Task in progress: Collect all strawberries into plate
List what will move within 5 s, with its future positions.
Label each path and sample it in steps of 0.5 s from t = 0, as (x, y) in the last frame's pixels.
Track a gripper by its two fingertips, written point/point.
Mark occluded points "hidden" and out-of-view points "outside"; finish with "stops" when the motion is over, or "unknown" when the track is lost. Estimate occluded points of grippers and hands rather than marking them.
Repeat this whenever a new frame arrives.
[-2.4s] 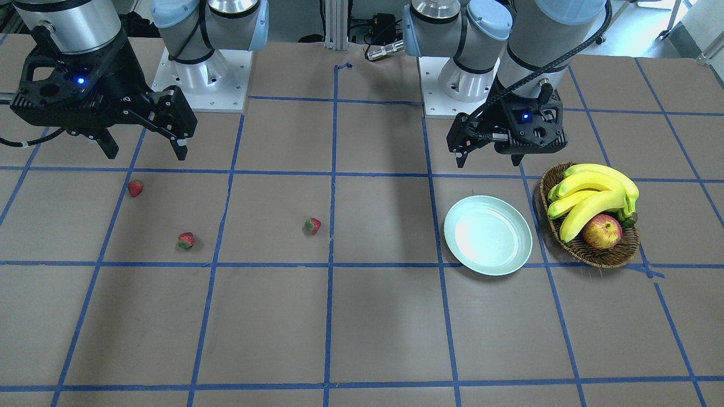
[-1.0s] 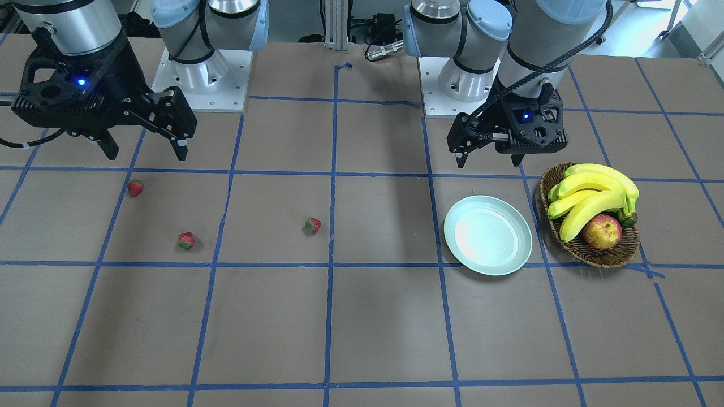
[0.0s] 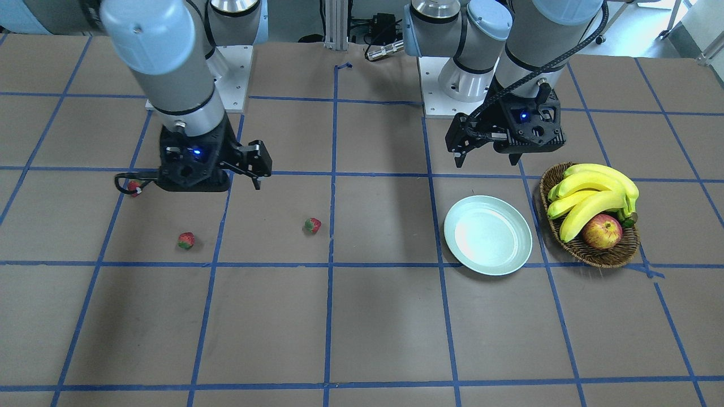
red strawberry: (312, 226) (312, 226) (312, 226) hidden hidden hidden hidden (394, 224) stops
robot's left gripper: (509, 162)/(460, 164) (507, 162)/(458, 165) (506, 162)/(457, 164) (506, 162)/(458, 164) (507, 162)/(458, 164) (508, 161)/(459, 164) (517, 163)/(468, 167) (523, 167)/(475, 172) (523, 176)/(477, 181) (468, 208)/(425, 211) (435, 223)/(395, 224)
robot's right gripper: (256, 185)/(204, 185) (305, 201)/(264, 199) (319, 213)/(281, 210) (323, 224)/(288, 221) (320, 226)/(301, 225) (327, 229)/(313, 228) (383, 226)/(369, 227) (404, 223)/(383, 224) (389, 214)/(349, 213) (300, 233)/(256, 229) (231, 239)/(189, 231)

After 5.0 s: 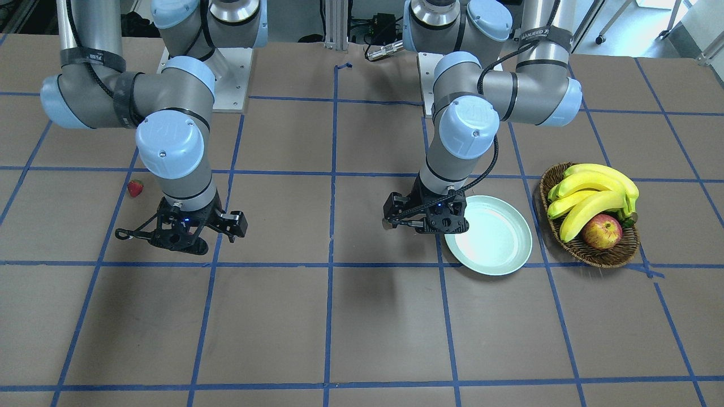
red strawberry: (391, 220) (392, 221) (393, 221) (394, 222) (395, 222) (412, 225) (466, 238) (503, 246) (507, 243) (508, 240) (505, 235)
red strawberry: hidden hidden hidden (189, 243) (188, 244) (187, 244) (188, 243) (189, 243) (188, 243) (214, 241) (274, 235)
robot's left gripper: (435, 223)/(396, 224) (423, 218)/(386, 218) (415, 218)/(380, 218) (408, 219)/(380, 218) (401, 219)/(386, 219) (407, 224)/(391, 224) (471, 242)/(454, 243) (506, 246)/(490, 245) (523, 242)/(489, 242) (558, 209)/(511, 211) (545, 172)/(496, 179)
robot's right gripper: (233, 238)/(190, 230) (211, 238)/(174, 230) (215, 236)/(184, 230) (203, 237)/(194, 235) (209, 239)/(182, 235) (206, 248)/(178, 243) (203, 248)/(177, 243) (202, 246)/(177, 242) (202, 239)/(183, 236) (195, 241)/(183, 239) (250, 234)/(237, 234)

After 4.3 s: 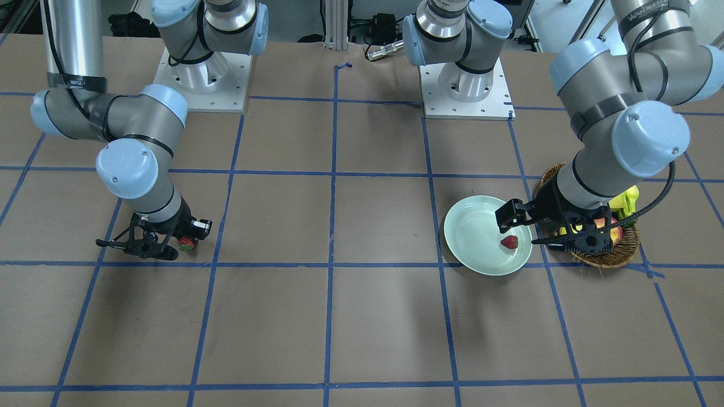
red strawberry: (188, 243) (248, 237) (309, 231) (347, 225) (363, 219) (374, 214) (371, 212) stops
robot's left gripper: (545, 228)/(502, 229) (555, 186)/(506, 192) (534, 164)/(484, 171) (529, 162)/(479, 168) (524, 160)/(476, 166) (523, 161)/(475, 167) (514, 162)/(469, 168) (457, 186)/(415, 187) (408, 202)/(369, 203) (387, 203)/(351, 207) (384, 199)/(352, 203)
robot's right gripper: (197, 240)/(184, 238) (213, 238)/(200, 237) (305, 227)/(293, 227) (372, 225)/(360, 226) (390, 221)/(358, 224) (340, 214)/(300, 213) (238, 206)/(195, 199) (189, 191)/(148, 179) (155, 181)/(117, 169) (153, 181)/(118, 170) (153, 189)/(118, 179)

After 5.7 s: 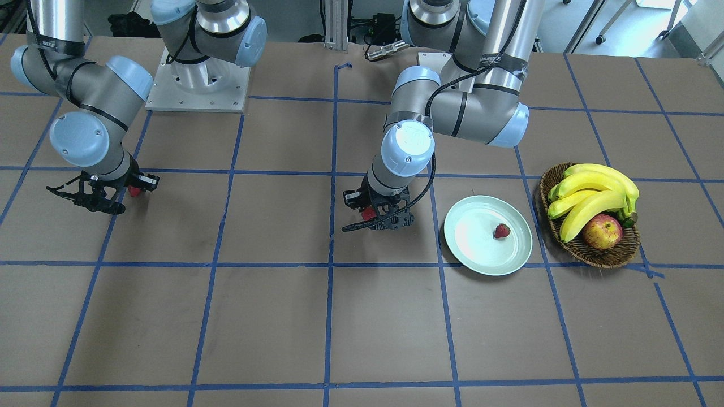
red strawberry: (368, 213) (416, 226) (464, 239) (485, 240) (481, 229) (477, 222) stops
red strawberry: (135, 188) (145, 197) (156, 206) (210, 215) (306, 223) (375, 231) (381, 234) (386, 237) stops
robot's left gripper: (372, 205)/(361, 207) (408, 223)/(396, 225) (484, 237)/(473, 239) (493, 230)/(479, 233) (528, 201)/(488, 211) (545, 184)/(502, 197) (543, 184)/(501, 197) (500, 199)/(458, 209) (442, 232)/(399, 231) (417, 228)/(378, 222) (409, 235)/(372, 229)
robot's right gripper: (146, 188)/(128, 183) (144, 186)/(131, 183) (140, 193)/(126, 190) (223, 223)/(209, 223) (334, 232)/(321, 232) (384, 226)/(371, 225) (394, 222)/(363, 219) (349, 211)/(306, 207) (259, 196)/(209, 189) (231, 146)/(173, 137) (241, 133)/(180, 129)

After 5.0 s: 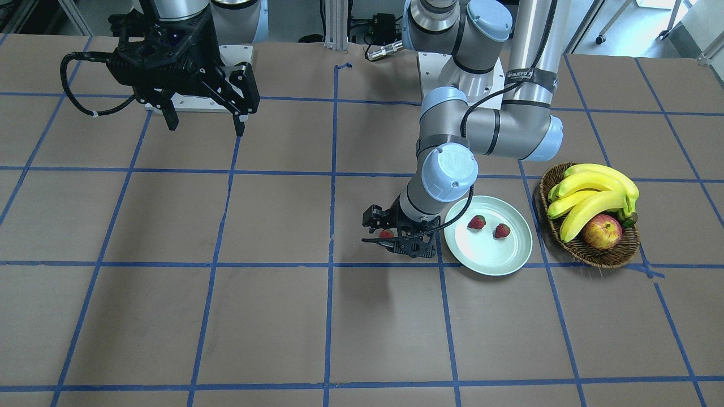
red strawberry: (386, 237) (384, 236) (385, 234) (435, 241) (453, 237) (457, 227) stops
robot's left gripper: (410, 235)/(372, 229) (402, 233)/(368, 228) (389, 231)/(378, 229) (424, 238)/(411, 236) (495, 235)/(483, 234) (505, 230)/(486, 228) (538, 221)/(497, 220) (574, 191)/(528, 198) (551, 162)/(497, 166) (536, 156)/(482, 158) (536, 154)/(481, 157)
robot's right gripper: (240, 133)/(179, 128) (231, 138)/(170, 137) (224, 137)/(163, 135) (217, 140)/(155, 137) stops

